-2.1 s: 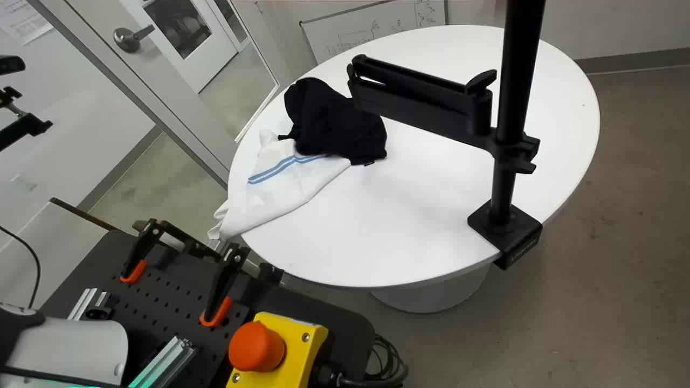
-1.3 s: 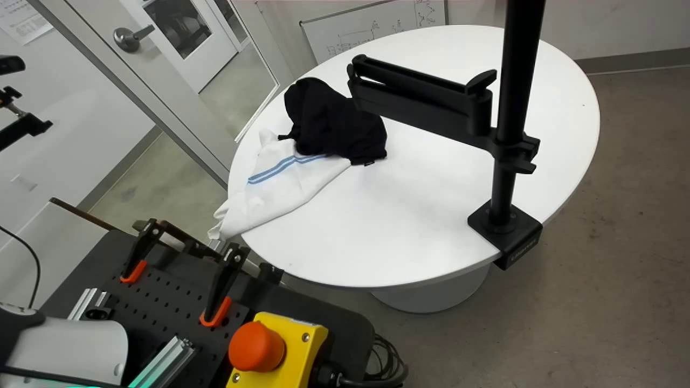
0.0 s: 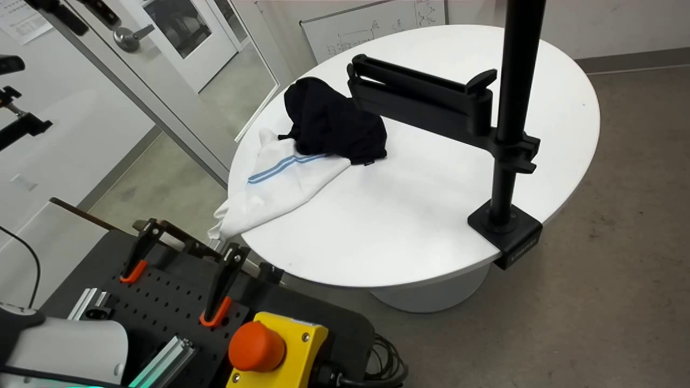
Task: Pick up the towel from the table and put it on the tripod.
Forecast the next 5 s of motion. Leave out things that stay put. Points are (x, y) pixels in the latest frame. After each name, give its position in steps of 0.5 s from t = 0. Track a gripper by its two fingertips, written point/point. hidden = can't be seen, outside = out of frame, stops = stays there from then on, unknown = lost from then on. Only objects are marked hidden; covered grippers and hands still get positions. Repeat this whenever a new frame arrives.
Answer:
white towel with blue stripes: (278, 181) (278, 181) (278, 181) (278, 181) (278, 181) (278, 181) (278, 182) (276, 181) (264, 168) (231, 135) (198, 94)
gripper: (119, 27)/(89, 33) (187, 97)/(157, 109) (232, 119)/(203, 134) (259, 128)/(235, 142) (270, 134)/(250, 145) (276, 143)/(258, 152) (278, 153)/(269, 157) (275, 157)/(273, 157) (258, 134)/(257, 134) (210, 100)/(209, 100) (159, 53)/(158, 53)

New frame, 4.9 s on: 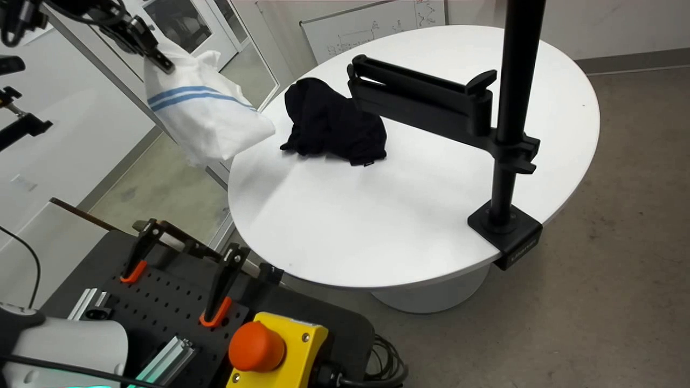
white towel with blue stripes: (202, 107) (186, 57) (209, 34) (258, 30) (306, 30) (353, 27) (386, 41) (404, 45) (418, 52) (431, 62) (461, 93)
gripper: (171, 68)/(170, 68) (132, 2)/(131, 2) outside outside outside outside outside outside outside outside outside

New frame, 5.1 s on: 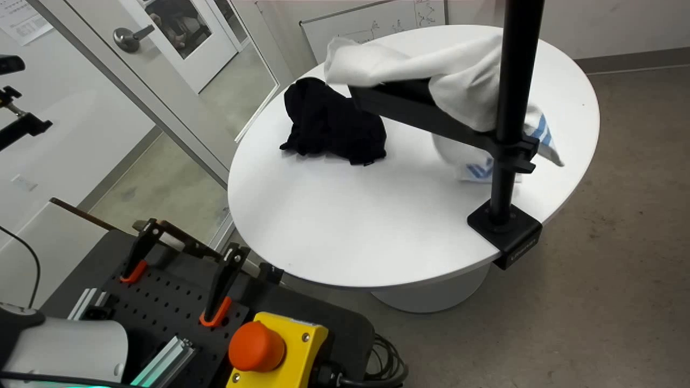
white towel with blue stripes: (465, 97) (472, 116) stops
gripper: outside outside outside (316, 19)/(331, 8) (295, 48)/(320, 29) (307, 17)/outside (318, 31)/(331, 5) (322, 34)/(333, 7) (383, 24)/outside (423, 58)/(424, 21) (446, 67)/(445, 39)

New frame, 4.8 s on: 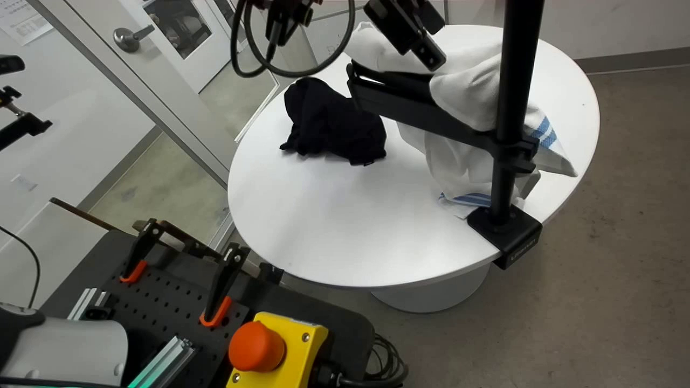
white towel with blue stripes: (472, 116) (477, 120) (482, 105) (487, 82) (492, 58) (448, 64) (408, 65) (387, 76) (408, 112) (423, 139) (423, 155)
gripper: (440, 64)/(438, 31) (450, 69)/(450, 52) (455, 52)/(455, 52) outside outside outside outside outside outside outside outside

